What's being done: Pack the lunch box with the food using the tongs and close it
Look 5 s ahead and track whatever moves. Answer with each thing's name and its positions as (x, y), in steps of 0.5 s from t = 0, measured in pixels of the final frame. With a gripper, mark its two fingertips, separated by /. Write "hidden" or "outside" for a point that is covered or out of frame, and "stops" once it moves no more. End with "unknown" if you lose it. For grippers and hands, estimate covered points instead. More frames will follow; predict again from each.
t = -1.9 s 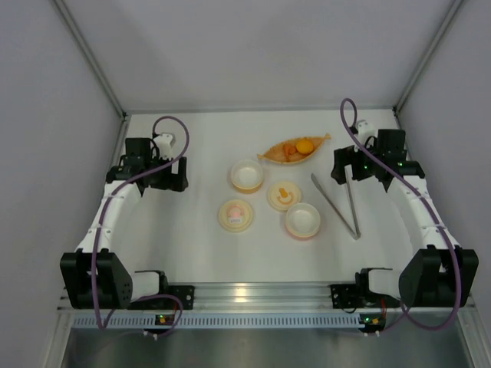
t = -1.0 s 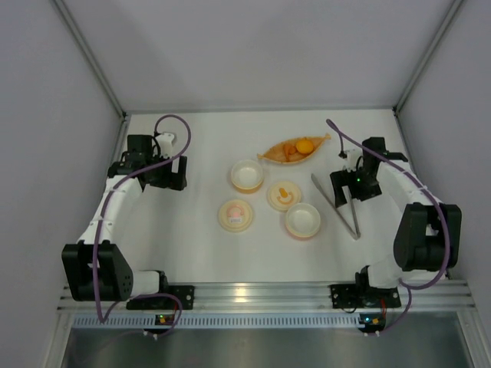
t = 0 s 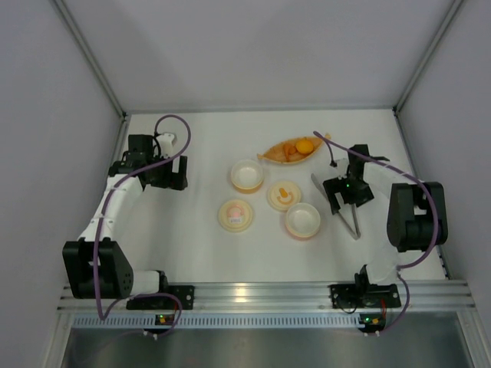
metal tongs: (342, 204) (344, 203) (346, 198) (353, 184) (359, 164) (341, 153) (332, 153) (327, 153) stops
robot's right gripper: (333, 213)/(356, 206) (335, 211)/(356, 205) (338, 208)/(353, 204) (348, 186)/(363, 183) (352, 170)/(365, 166) (338, 159)/(349, 154) (326, 161)/(336, 157) (322, 161)/(329, 156) (320, 165)/(327, 160) (319, 164)/(325, 159) (322, 161)/(324, 159)

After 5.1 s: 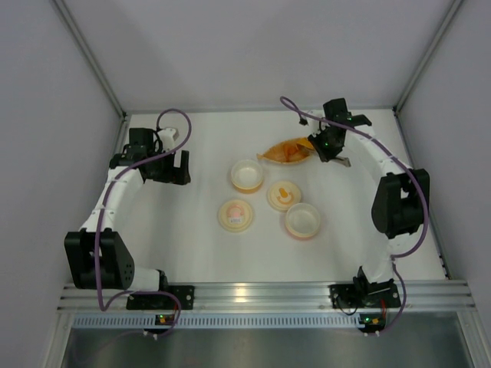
metal tongs: (323, 153) (322, 142) (287, 162) (276, 176) (273, 177) (273, 176) (272, 170) (306, 140) (317, 151) (306, 161) (304, 162)
round orange food piece: (305, 144) (301, 131) (254, 153) (246, 171) stops
robot's right gripper: (322, 160)/(324, 158) (322, 147)/(325, 145) (283, 168)/(284, 164) (277, 184)/(278, 181) (274, 182)/(275, 178) (274, 182)/(276, 178) (271, 179)/(275, 172) (302, 146)/(307, 141) (314, 157)/(319, 154) (301, 167)/(307, 164) (300, 168)/(307, 166)

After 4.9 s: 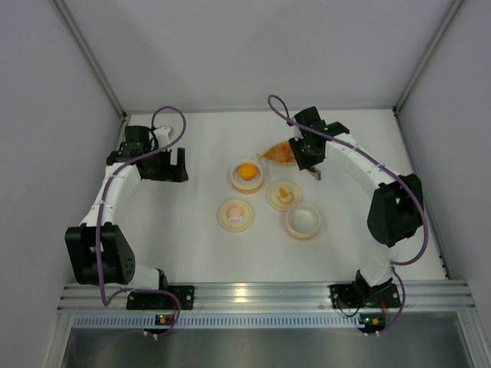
metal tongs: (304, 162) (302, 162) (302, 168) (303, 163) (305, 158) (308, 155) (336, 177) (348, 204) (350, 217) (349, 220) (348, 221)
toy chicken wing: (289, 151) (289, 151) (288, 150) (290, 147) (292, 143) (290, 142) (299, 155) (300, 187) (301, 206) (302, 215) (301, 220)
robot's right gripper: (301, 168)/(308, 165) (298, 170)/(305, 167) (296, 173)/(303, 170) (297, 171)/(301, 170) (300, 163)/(304, 162) (306, 159)/(310, 158) (337, 172)/(340, 170) (346, 214)/(348, 210) (350, 222)/(352, 218) (349, 225)/(350, 221) (347, 226)/(348, 222)

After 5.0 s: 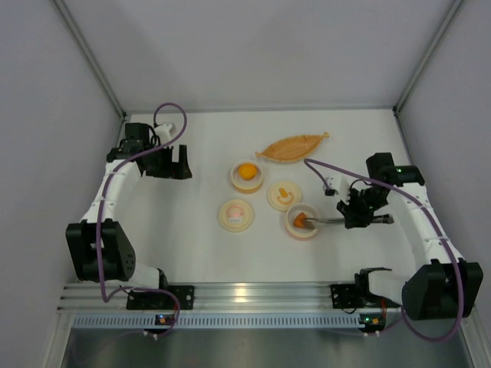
metal tongs: (348, 221) (346, 222) (345, 219) (345, 209) (353, 185) (366, 171) (365, 181) stops
robot's left gripper: (168, 173)/(191, 175) (169, 174)/(191, 176) (168, 174)/(191, 176) (169, 175)/(191, 176) (169, 172)/(191, 173) (170, 171)/(192, 172) (170, 172)/(192, 173) (168, 177)/(190, 182) (177, 187)/(195, 193) (208, 209)/(216, 210) (215, 216)/(222, 216)
robot's right gripper: (347, 226)/(347, 223) (344, 227)/(345, 223) (343, 227)/(345, 218) (344, 214)/(346, 207) (350, 186)/(356, 184) (362, 174)/(369, 173) (359, 188)/(371, 187) (355, 188)/(377, 185) (351, 170)/(371, 163) (290, 191)/(295, 179) (264, 199)/(265, 189)

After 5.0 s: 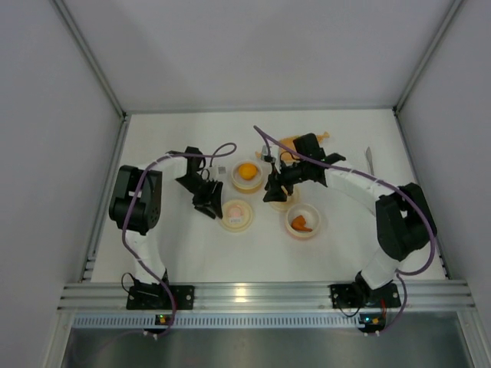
robot's right gripper: (263, 200)/(264, 190) (246, 208)/(247, 199) (237, 212)/(238, 203) (233, 216)/(234, 205) (232, 216)/(232, 209) (232, 215)/(232, 209) (236, 225)/(235, 217) (237, 223)/(237, 211) (234, 224)/(233, 214) (233, 219)/(233, 213) (236, 217)/(236, 216)

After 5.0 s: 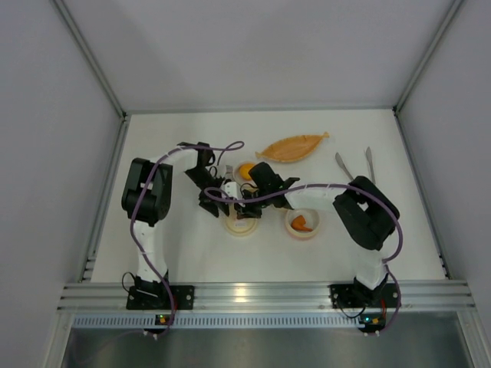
cream lid with pink tab: (241, 220) (249, 208) (303, 207) (313, 205) (312, 214) (309, 215) (307, 215) (306, 215) stops
robot's left gripper: (218, 216)/(228, 215) (188, 187)/(206, 185) (178, 181)/(196, 184) (180, 184)/(198, 186) (181, 185)/(199, 186) stops
robot's right gripper: (237, 217)/(237, 217) (246, 205)/(246, 204) (302, 201)/(302, 200) (315, 205)/(314, 205) (310, 213)/(310, 212) (308, 214)/(307, 213) (306, 213)/(305, 212) (305, 214)/(304, 213) (304, 217)/(304, 216) (303, 219)/(302, 218) (300, 213)/(300, 213)

